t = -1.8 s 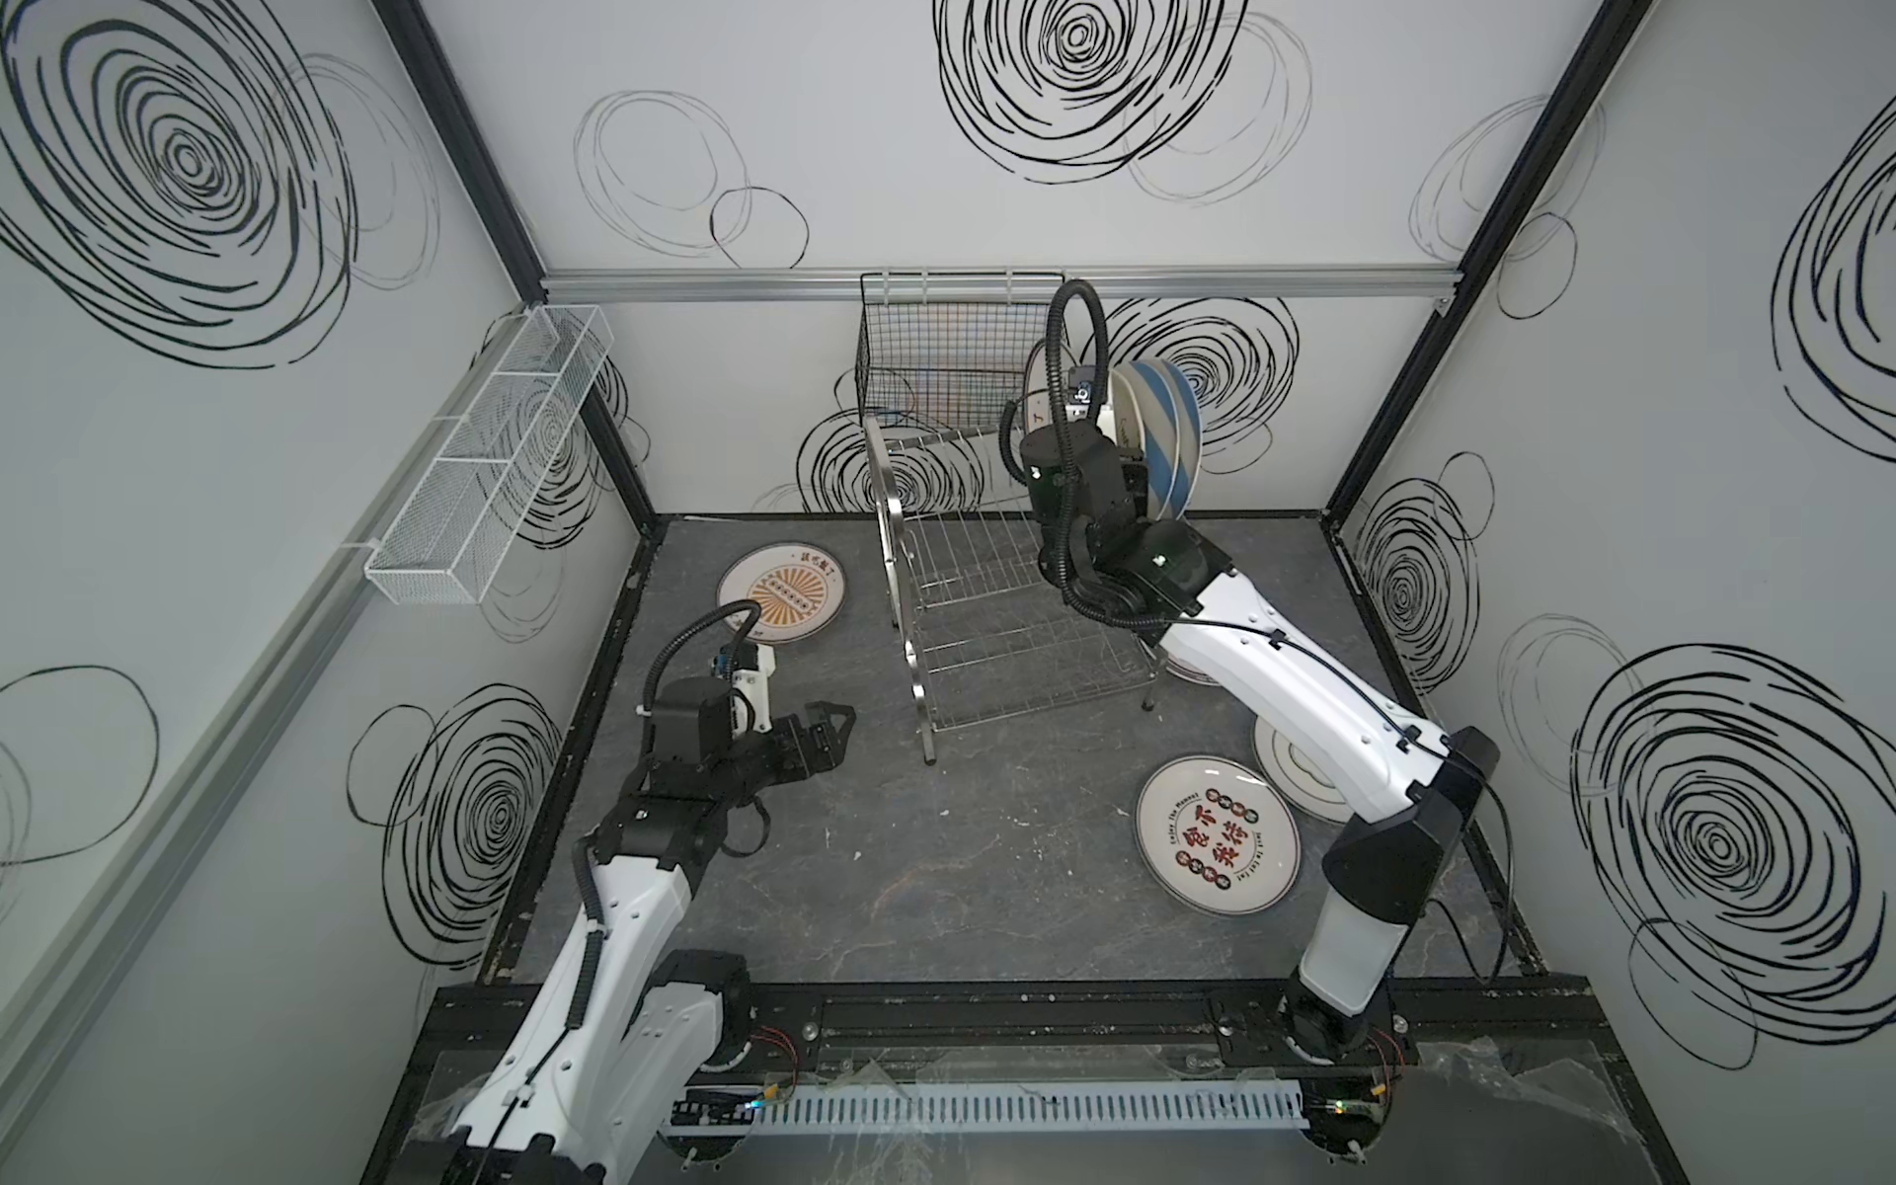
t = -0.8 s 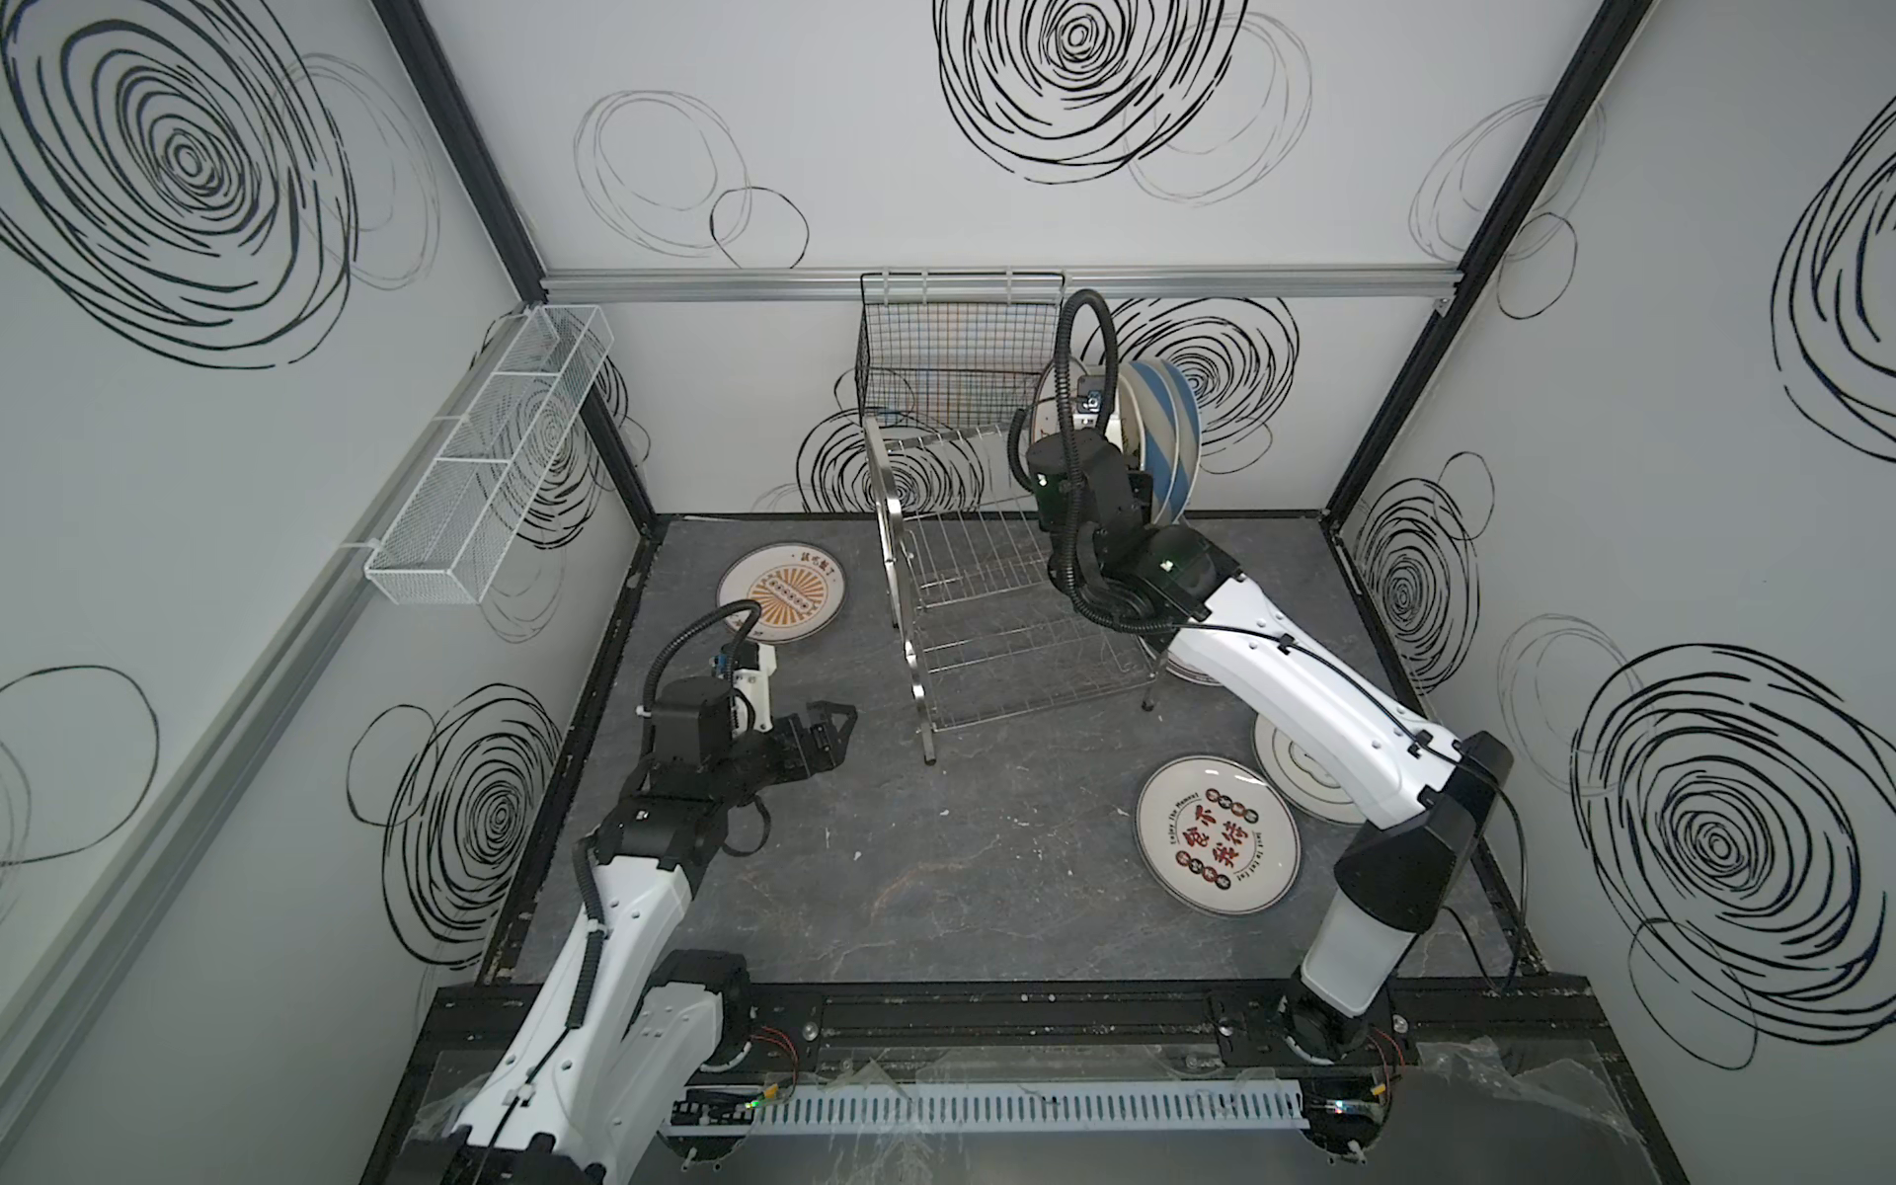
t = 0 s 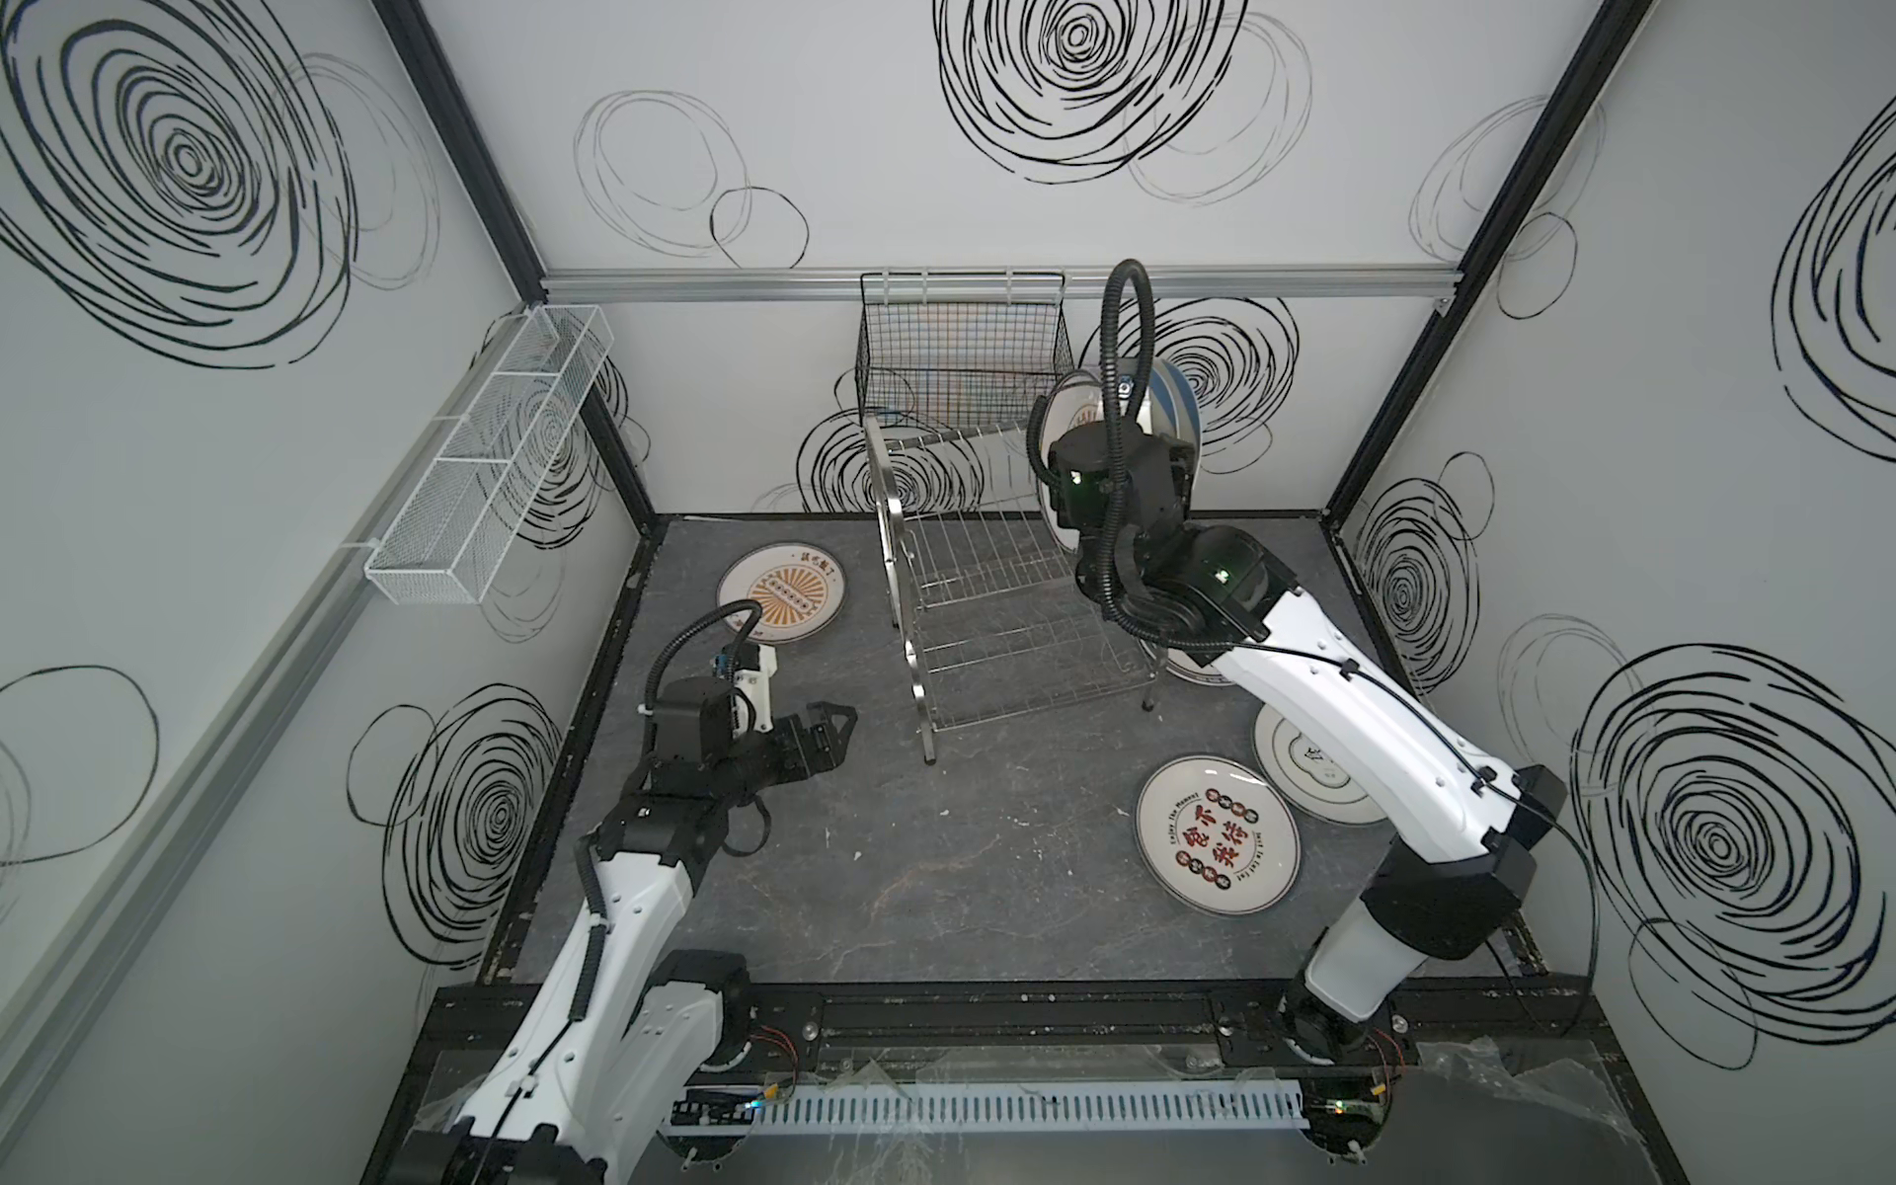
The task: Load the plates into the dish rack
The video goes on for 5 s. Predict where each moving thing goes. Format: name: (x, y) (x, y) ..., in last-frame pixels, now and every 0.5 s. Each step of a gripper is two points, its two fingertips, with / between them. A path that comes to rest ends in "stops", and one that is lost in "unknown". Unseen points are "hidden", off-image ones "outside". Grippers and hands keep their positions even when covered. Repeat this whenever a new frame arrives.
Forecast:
orange sunburst plate: (779, 592) (779, 592) (779, 592) (779, 592) (779, 592) (779, 592) (779, 592) (781, 592) (782, 592) (770, 625) (776, 682)
robot's left gripper: (794, 727)/(854, 714) (802, 729)/(863, 719) (830, 755)/(899, 755) (802, 670)/(873, 653) (783, 625)/(849, 602) (770, 587)/(833, 566) (781, 607)/(839, 587) (774, 618)/(829, 596) (775, 627)/(831, 606) (778, 666)/(835, 639) (791, 739)/(852, 711)
robot's right gripper: (1083, 439)/(1164, 440) (1090, 531)/(1192, 515) (1072, 681)/(1147, 649) (1084, 787)/(1138, 758) (1111, 797)/(1157, 776) (1093, 806)/(1142, 786) (1082, 809)/(1132, 789) (1088, 809)/(1136, 789) (1102, 813)/(1147, 795) (1103, 821)/(1144, 799) (1122, 822)/(1157, 797)

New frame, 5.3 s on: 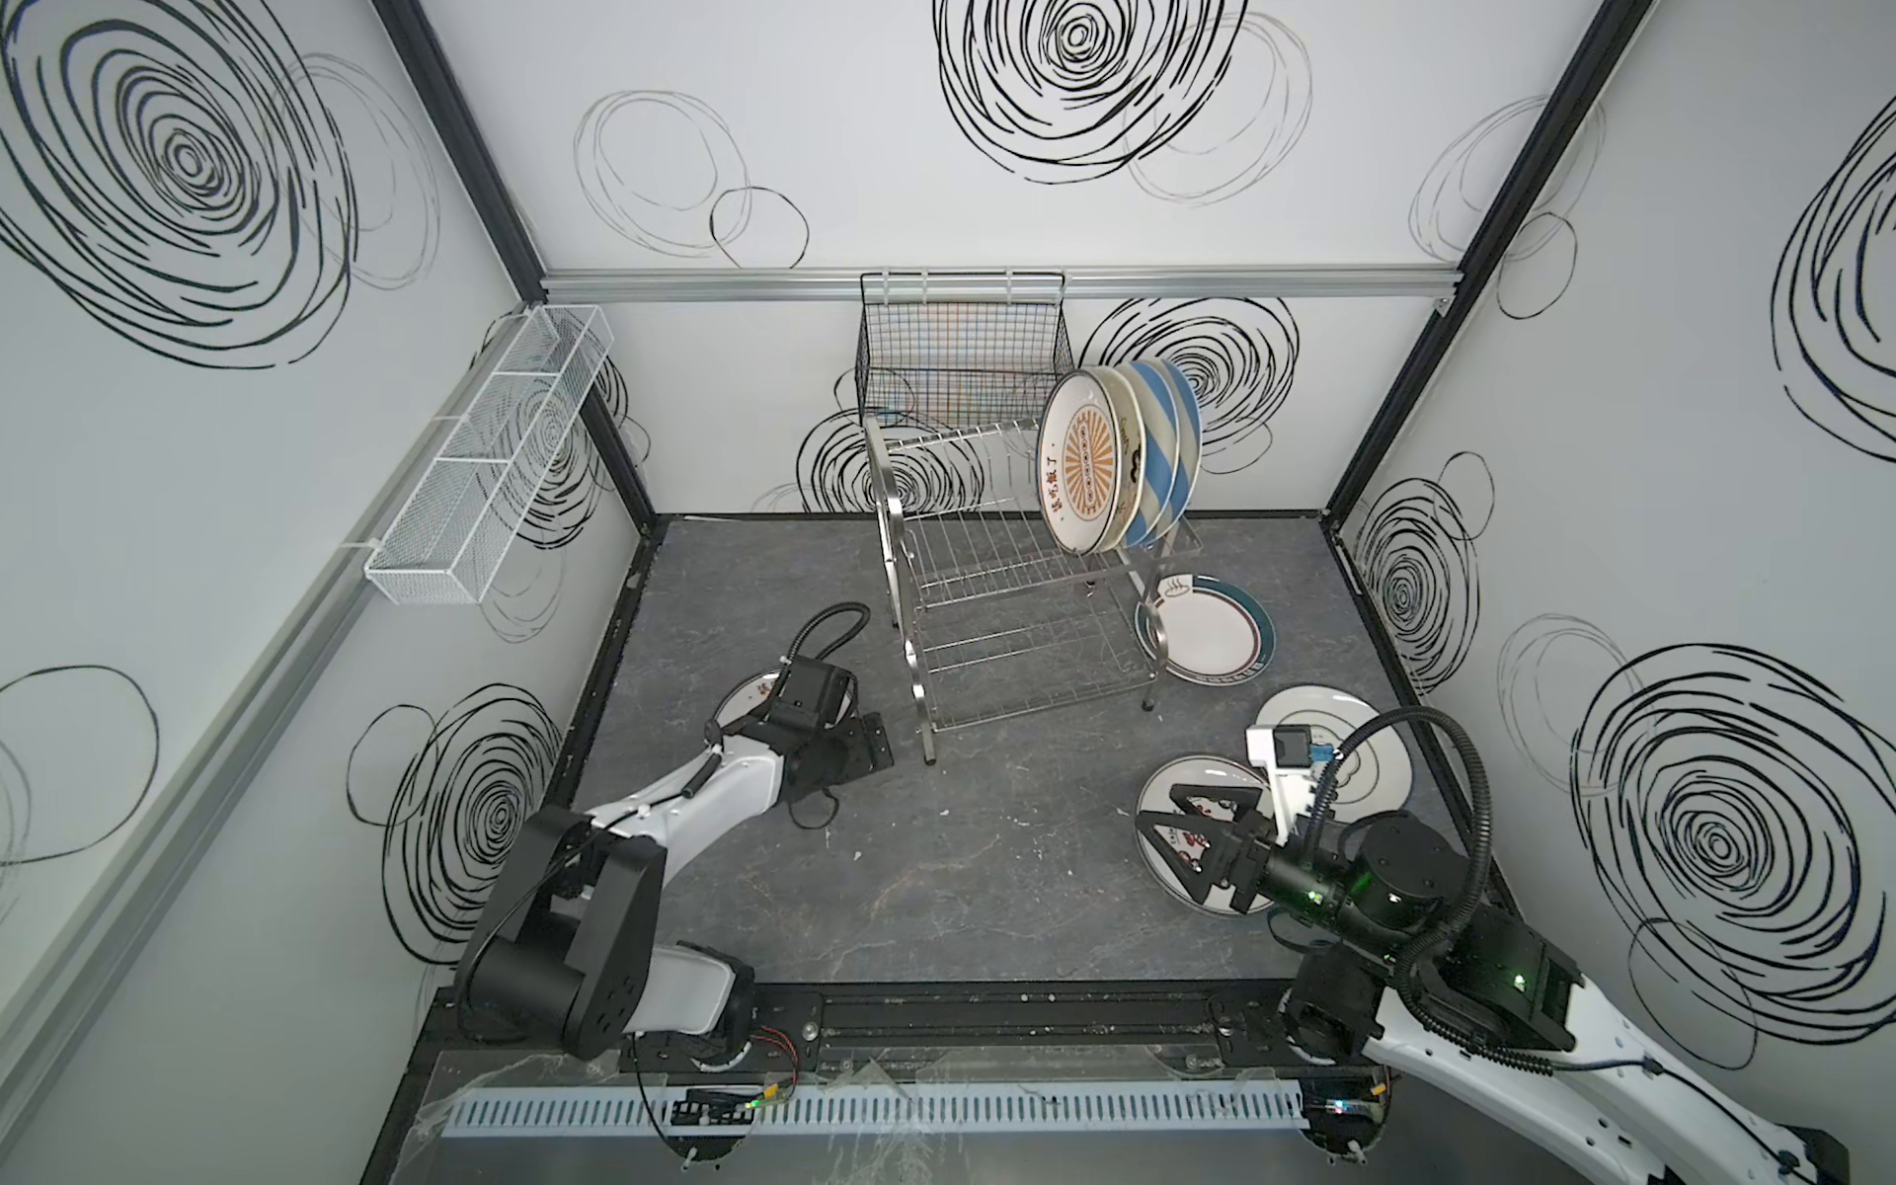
orange sunburst plate: (779, 717) (821, 770) (871, 824) (880, 837) (880, 838) (880, 838) (881, 838) (884, 838) (888, 838) (891, 838) (927, 831)
robot's left gripper: (821, 771)/(885, 747) (870, 822)/(935, 801) (912, 872)/(980, 865) (851, 766)/(922, 748) (775, 831)/(840, 797) (796, 819)/(858, 787) (801, 820)/(862, 789) (806, 820)/(867, 791) (812, 834)/(875, 808) (812, 843)/(875, 819) (828, 792)/(892, 772)
robot's right gripper: (1134, 819)/(1168, 794) (1134, 821)/(1172, 801) (1097, 813)/(1150, 801) (1052, 832)/(1098, 823) (984, 857)/(1029, 850) (946, 854)/(984, 849) (936, 838)/(969, 836) (933, 838)/(961, 837) (940, 832)/(956, 832) (948, 824)/(952, 824) (993, 820)/(997, 820)

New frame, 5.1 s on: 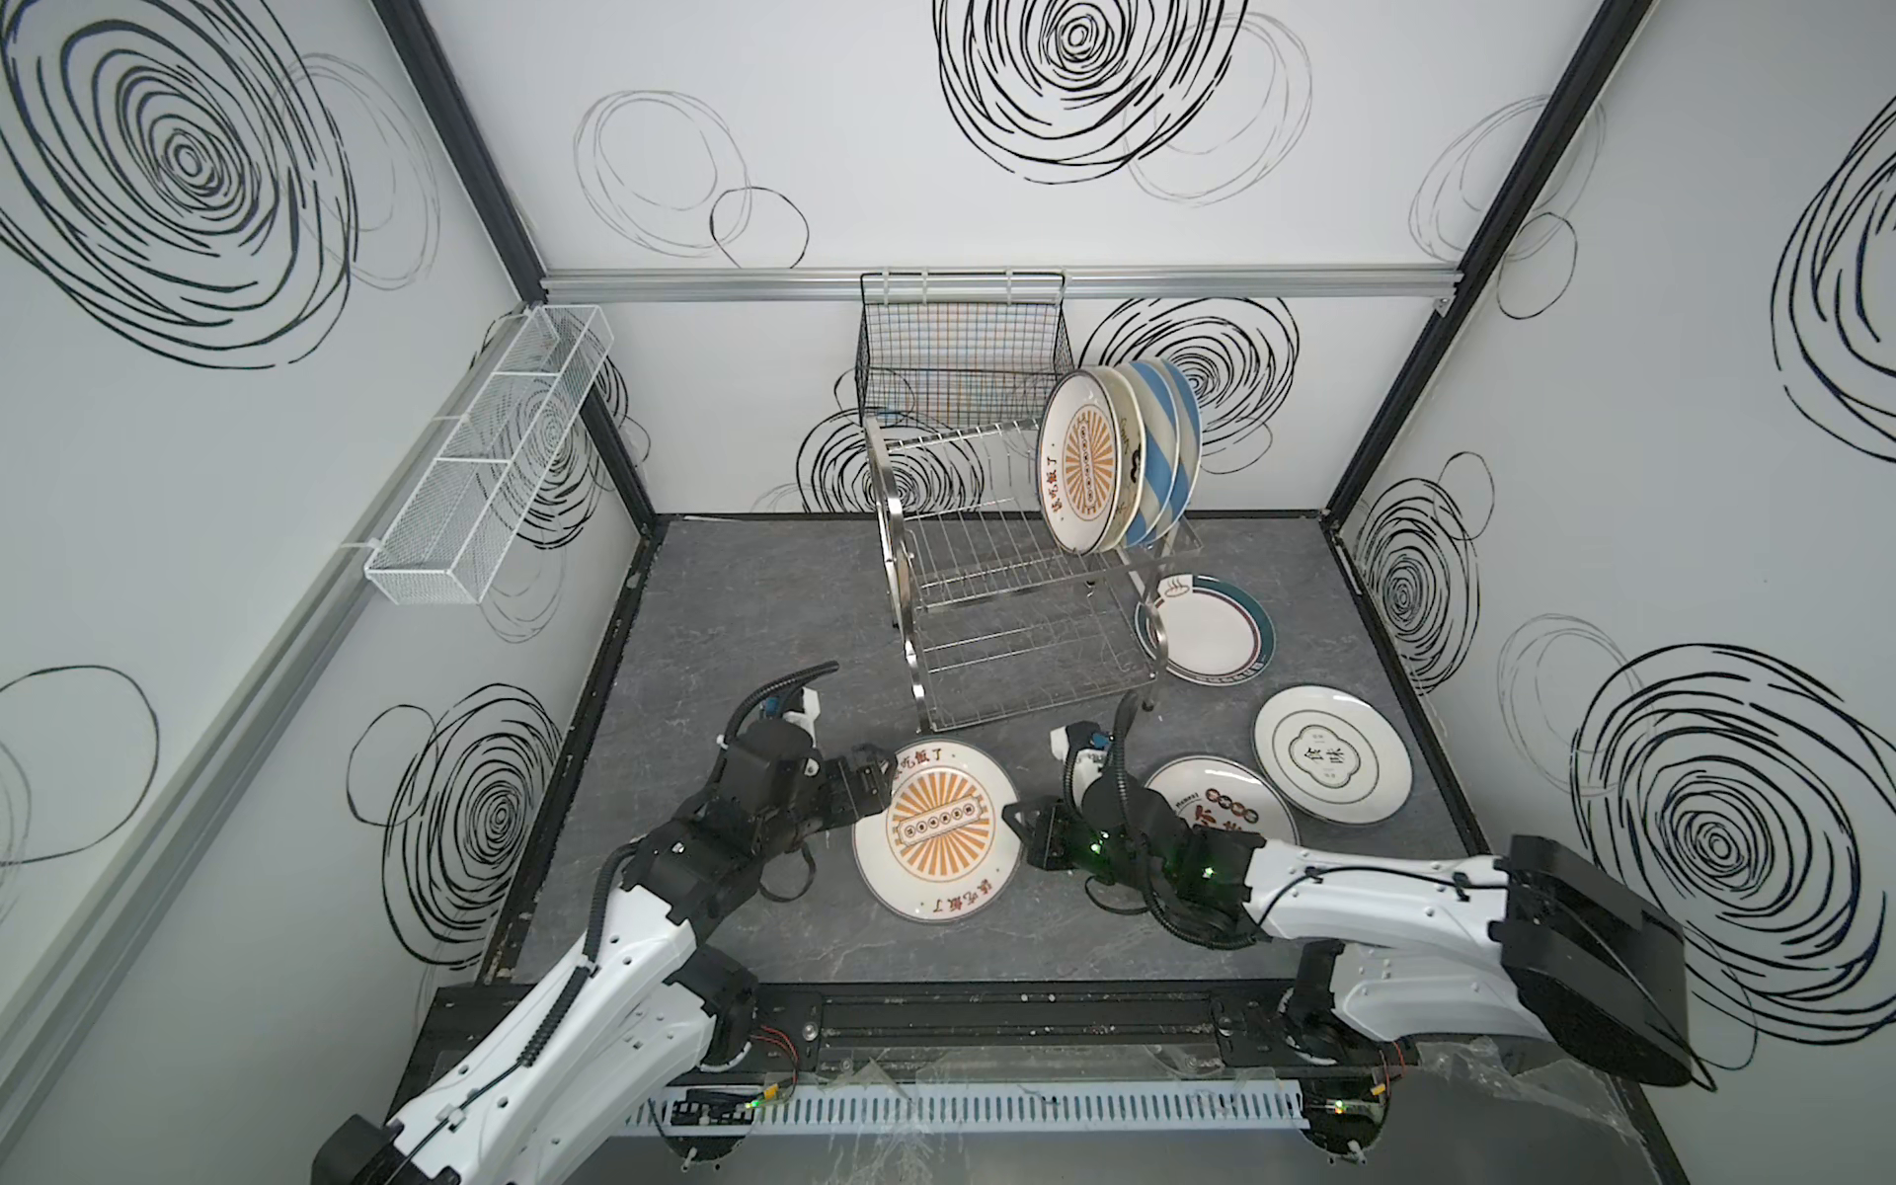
orange sunburst plate: (936, 829) (1019, 770) (1071, 641) (1089, 470) (1082, 415) (1054, 422) (1046, 439) (1047, 452) (1050, 458) stops
robot's left gripper: (829, 776)/(893, 759) (807, 737)/(874, 728) (820, 738)/(884, 732) stops
robot's right gripper: (1004, 813)/(1009, 813) (1098, 760)/(1102, 759) (1161, 632)/(1167, 632) (1165, 454)/(1173, 454) (1142, 427)/(1151, 428) (1106, 436)/(1114, 436) (1086, 447)/(1093, 447) (1088, 455)/(1096, 455) (1087, 454)/(1103, 454) (1082, 437)/(1132, 438) (1078, 451)/(1169, 447)

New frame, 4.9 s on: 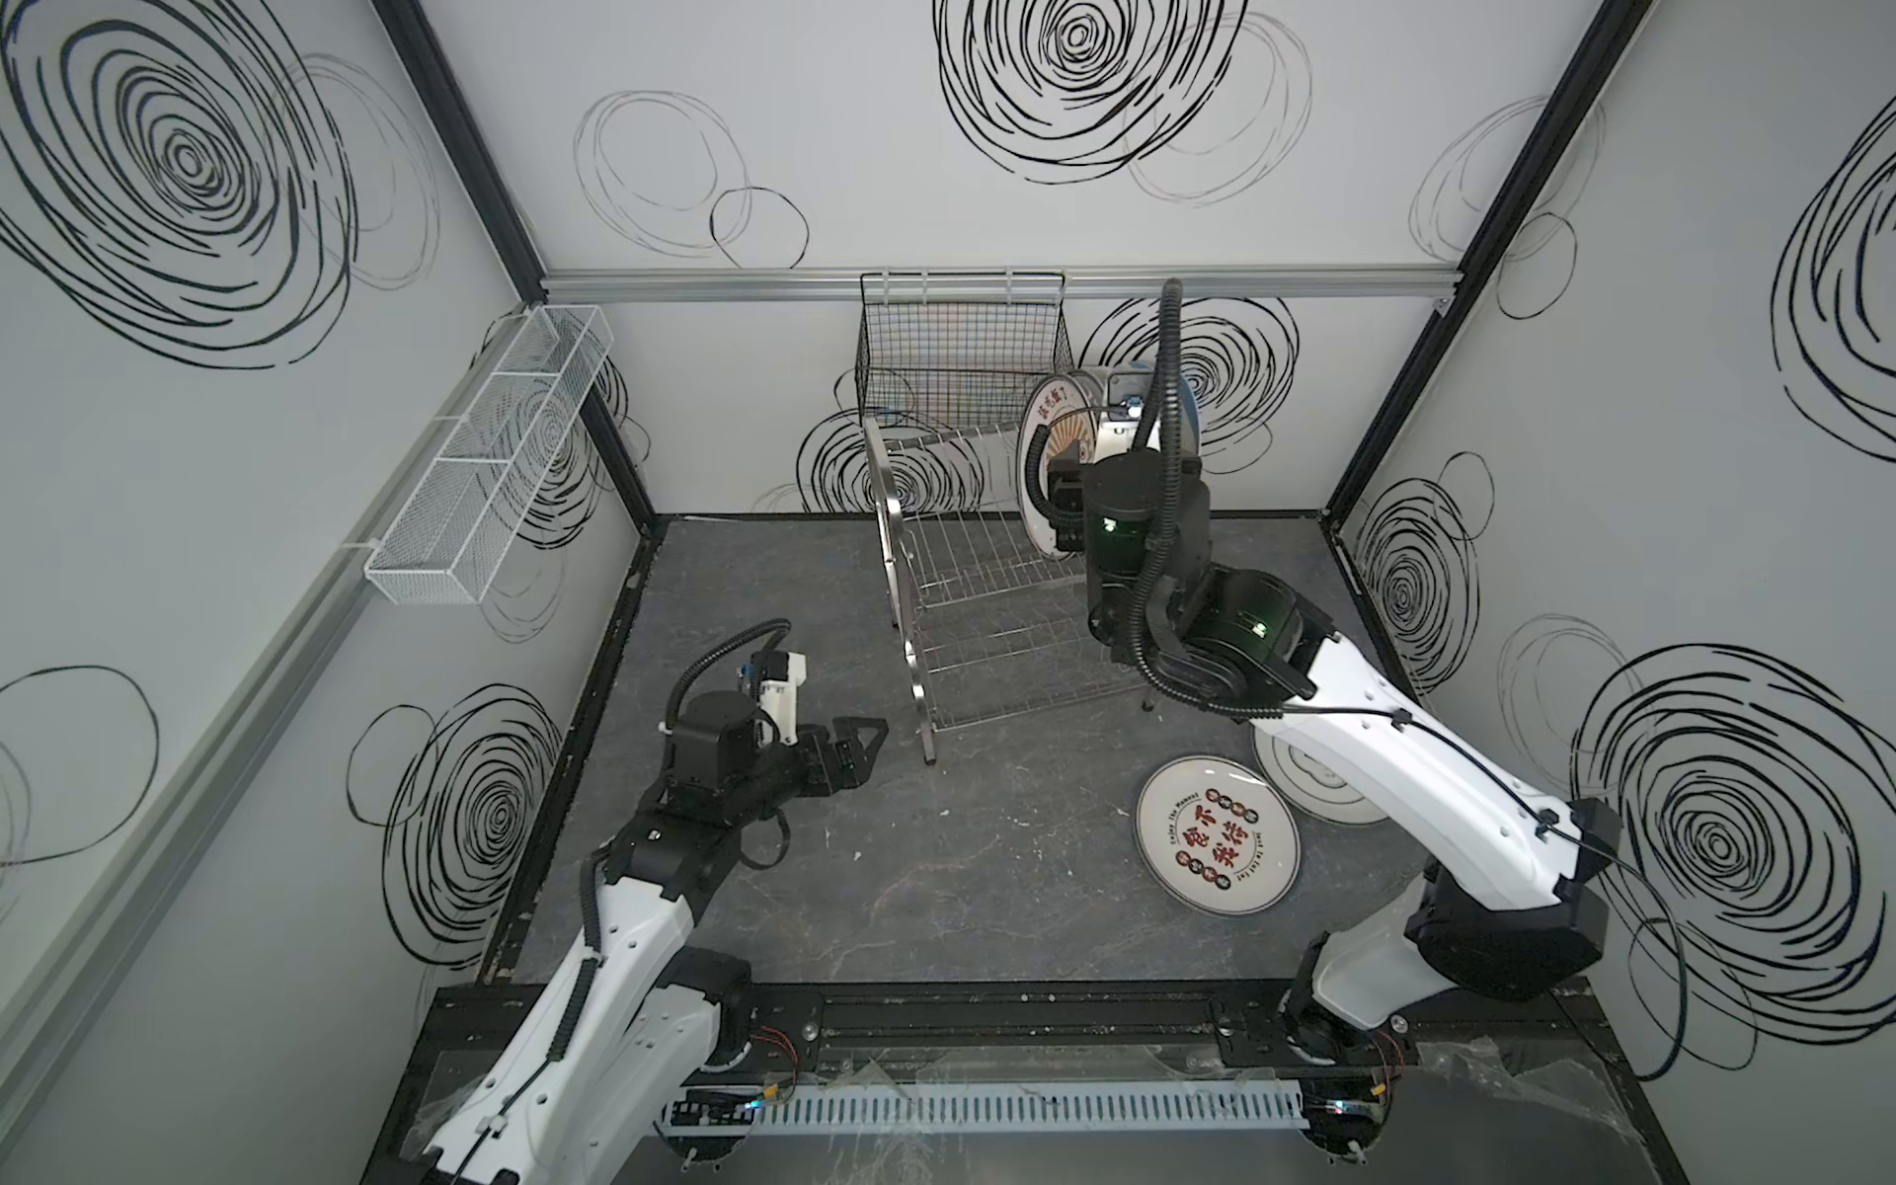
white plate with red characters: (1218, 832) (1218, 832) (1218, 832) (1218, 832) (1218, 832) (1200, 835) (1114, 831) (1067, 828) stops
robot's left gripper: (829, 731)/(887, 726) (859, 765)/(924, 774) (868, 819)/(934, 822) (893, 843)/(960, 848) (902, 836)/(969, 842) (902, 835)/(969, 841) (898, 832)/(965, 838) (890, 832)/(957, 837) (911, 824)/(979, 828) (938, 826)/(1005, 833) (958, 830)/(1022, 839)
robot's right gripper: (1078, 445)/(1161, 443) (1091, 572)/(1187, 550) (1112, 779)/(1194, 772) (1122, 813)/(1199, 821) (1105, 832)/(1179, 838) (1078, 832)/(1151, 833) (1001, 840)/(1066, 832) (959, 835)/(1025, 822) (1117, 815)/(1170, 828) (1122, 839)/(1167, 853) (1112, 839)/(1149, 850)

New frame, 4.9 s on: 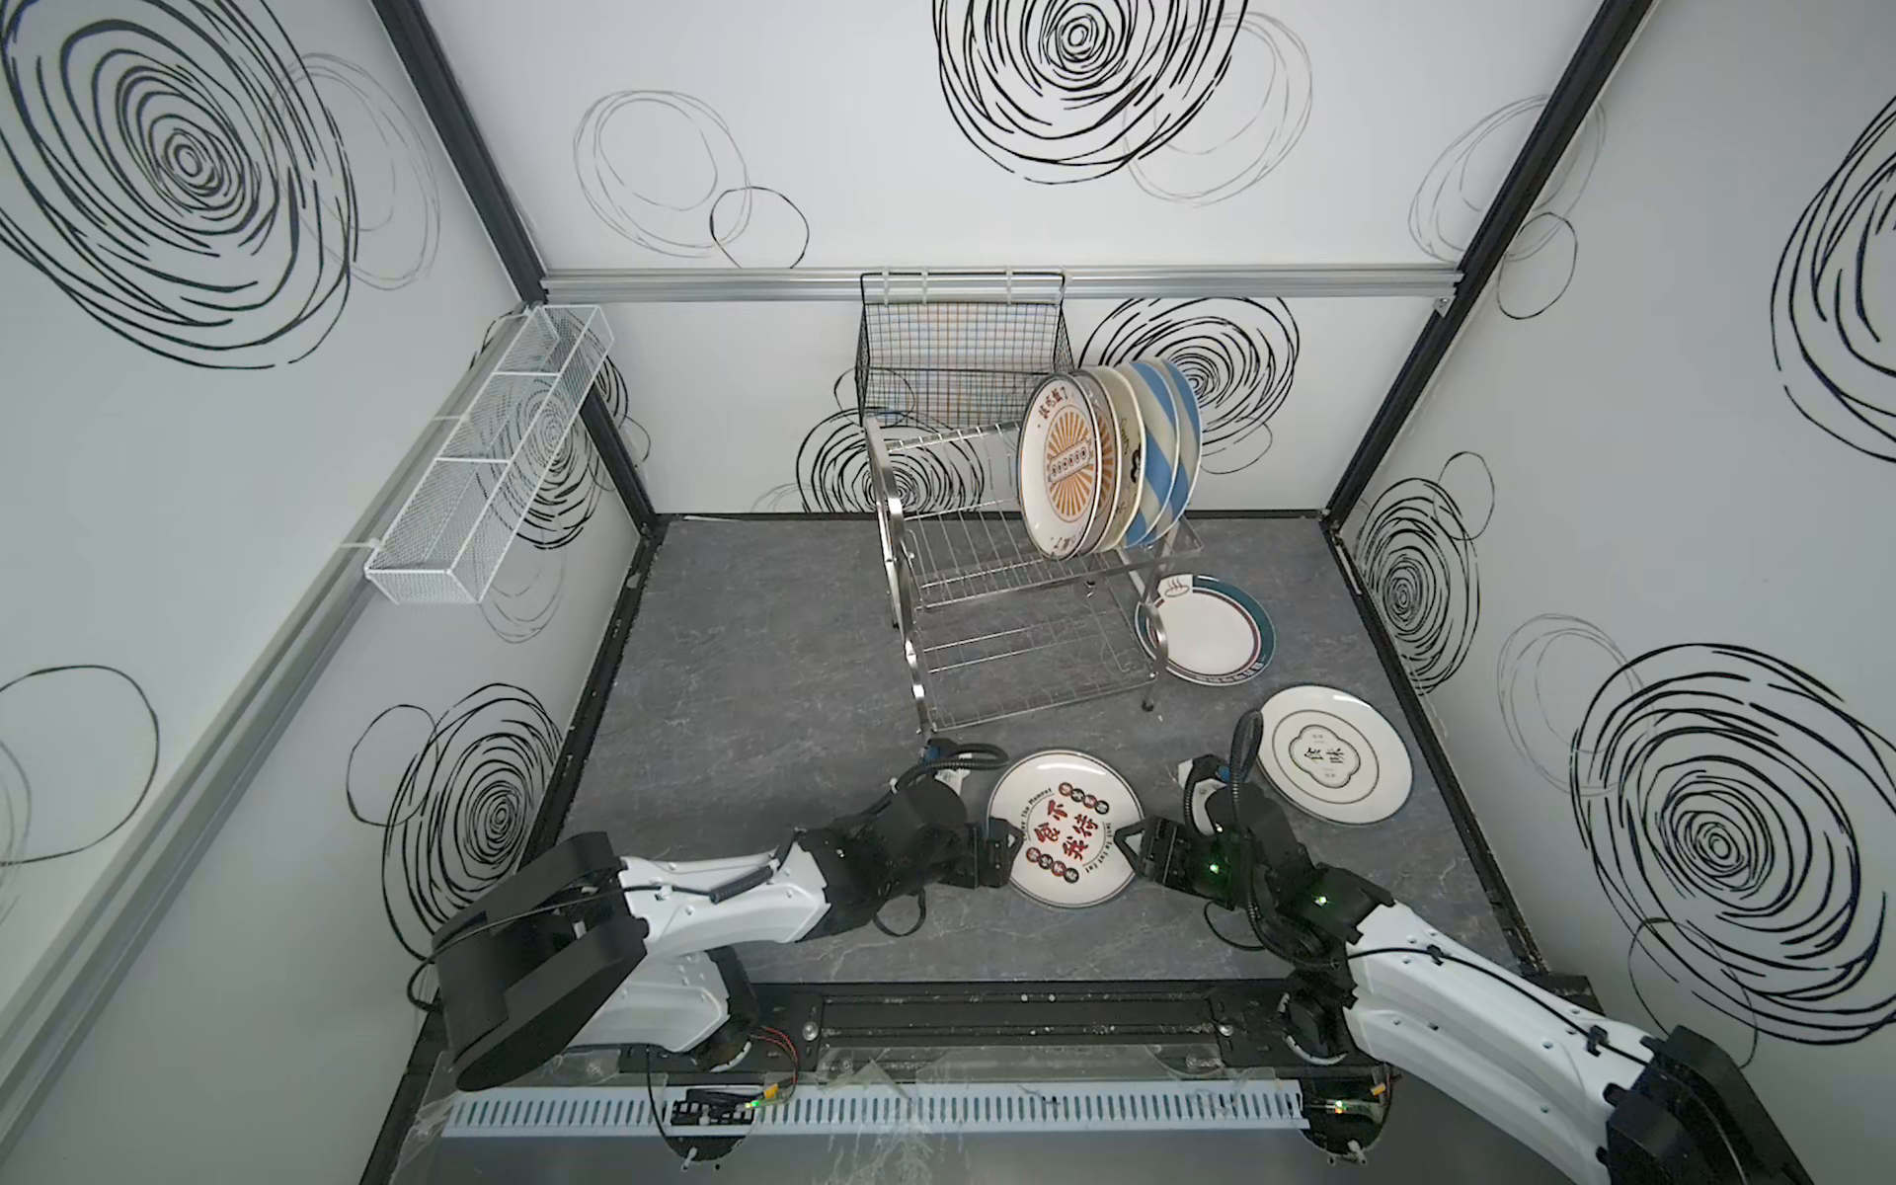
white plate with red characters: (1063, 827) (1063, 827) (1061, 827) (1063, 809) (1072, 764) (1070, 661) (1016, 450) (995, 435) (1022, 415) (1024, 425) (1025, 453)
robot's left gripper: (957, 828)/(1021, 836) (973, 827)/(1037, 840) (983, 836)/(1046, 851) (981, 831)/(1044, 844) (896, 762)/(962, 762) (804, 735)/(872, 726) (824, 739)/(888, 734) stops
robot's right gripper: (1114, 839)/(1153, 850) (1110, 838)/(1137, 846) (1117, 836)/(1128, 842) (1127, 812)/(1130, 813) (1148, 774)/(1151, 774) (1157, 655)/(1161, 655) (1106, 451)/(1112, 452) (1063, 443)/(1071, 443) (1083, 431)/(1091, 431) (1084, 431)/(1091, 432) (1068, 448)/(1075, 449)

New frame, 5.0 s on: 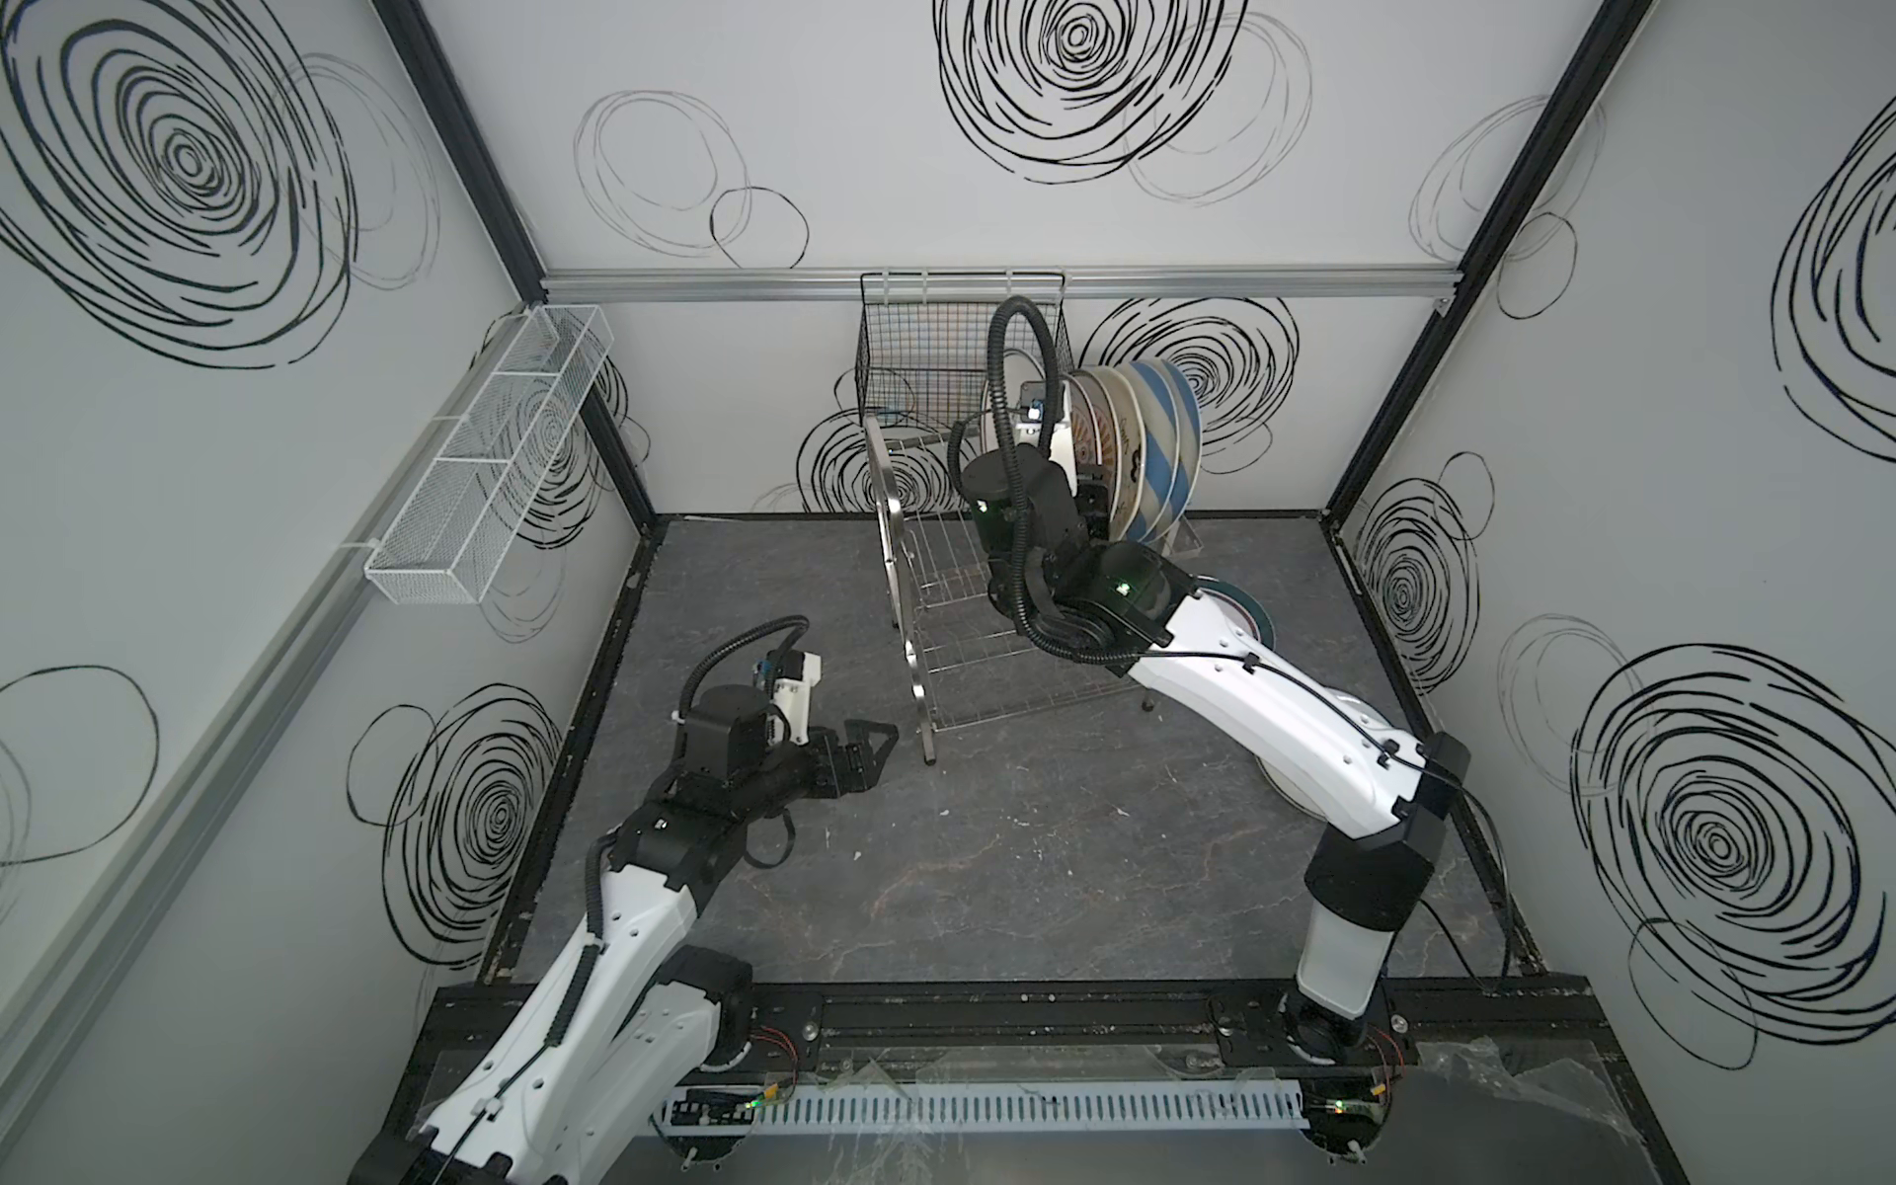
robot's right gripper: (1068, 448)/(1075, 449) (1074, 434)/(1081, 434) (1068, 443)/(1075, 443) (1066, 452)/(1073, 453) (1045, 451)/(1083, 451) (1060, 421)/(1136, 423) (1114, 563)/(1199, 552) (1170, 745)/(1257, 754) (1209, 727)/(1289, 754) (1223, 747)/(1297, 782) (1205, 758)/(1276, 790)

